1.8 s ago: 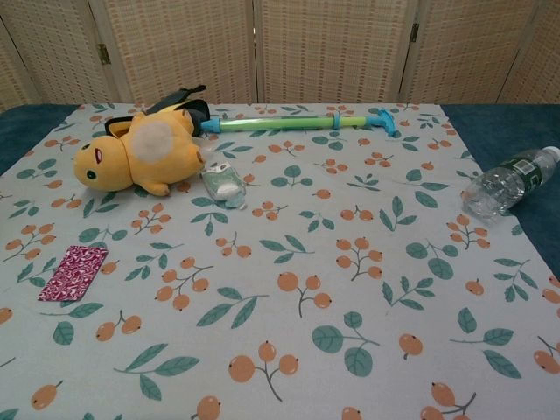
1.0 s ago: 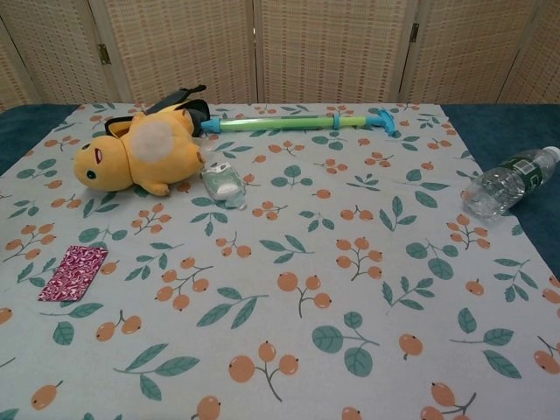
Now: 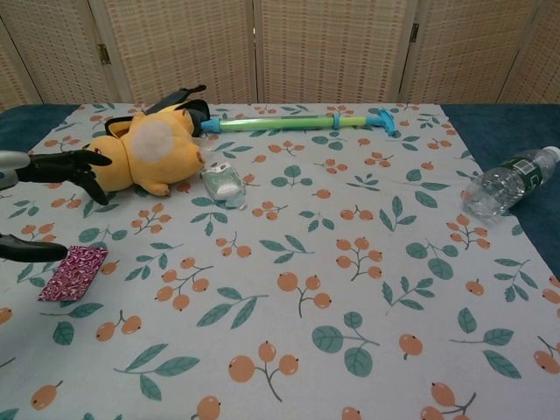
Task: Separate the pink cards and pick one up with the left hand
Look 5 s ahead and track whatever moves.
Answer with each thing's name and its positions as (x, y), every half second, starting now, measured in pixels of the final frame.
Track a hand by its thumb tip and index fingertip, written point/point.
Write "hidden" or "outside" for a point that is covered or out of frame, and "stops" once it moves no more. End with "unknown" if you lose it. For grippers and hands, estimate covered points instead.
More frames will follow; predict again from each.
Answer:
pink patterned card: (74, 273) (74, 273) (74, 273) (74, 273) (60, 273) (49, 274) (49, 274) (49, 274) (36, 275) (22, 277) (13, 279)
pink patterned card: (73, 273) (73, 273) (73, 273) (73, 273) (73, 273) (73, 273) (73, 273) (73, 273) (61, 274) stops
left robot hand: (66, 252)/(105, 203) (90, 279)/(115, 240) (74, 297)/(93, 258) (80, 308)/(95, 267) (57, 308)/(71, 271) (40, 306)/(52, 271) (56, 298)/(69, 261) (79, 311)/(89, 273) (65, 311)/(74, 276) (42, 309)/(50, 276) (25, 306)/(33, 272)

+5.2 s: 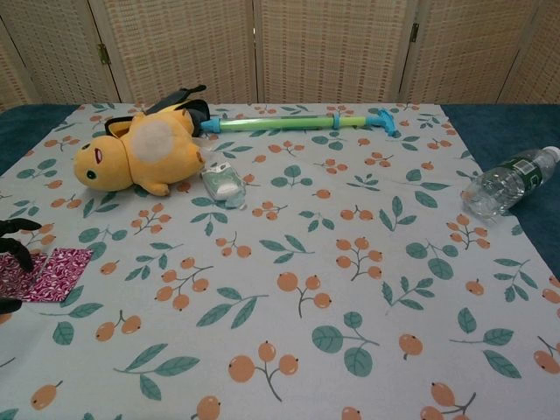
left robot hand: (19, 304)/(29, 270) (13, 308)/(20, 277) (4, 310)/(6, 279) (0, 311)/(0, 279) outside outside (0, 293)/(34, 235) (40, 298)/(73, 236) (58, 305)/(80, 245) (50, 307)/(77, 245) (45, 305)/(72, 249)

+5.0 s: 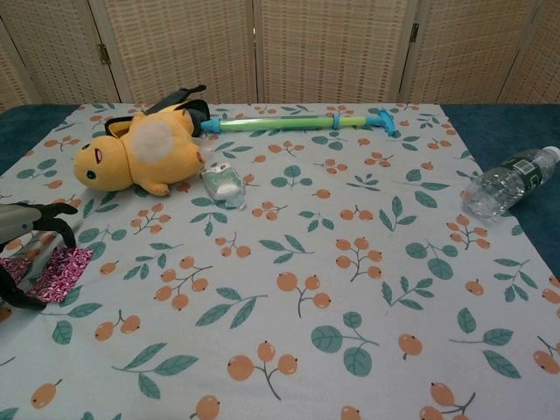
pink patterned card: (59, 275) (40, 262) hidden hidden hidden hidden hidden hidden hidden hidden hidden
left robot hand: (45, 305)/(72, 249) (17, 291)/(48, 236) outside outside outside outside outside (0, 304)/(10, 242) (0, 309)/(13, 248) (0, 313)/(16, 256) (0, 311)/(15, 257)

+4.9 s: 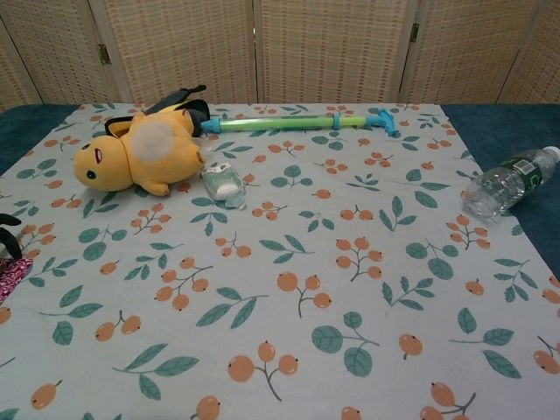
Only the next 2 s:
left robot hand: (0, 312)/(18, 258) (0, 304)/(3, 253) outside outside outside

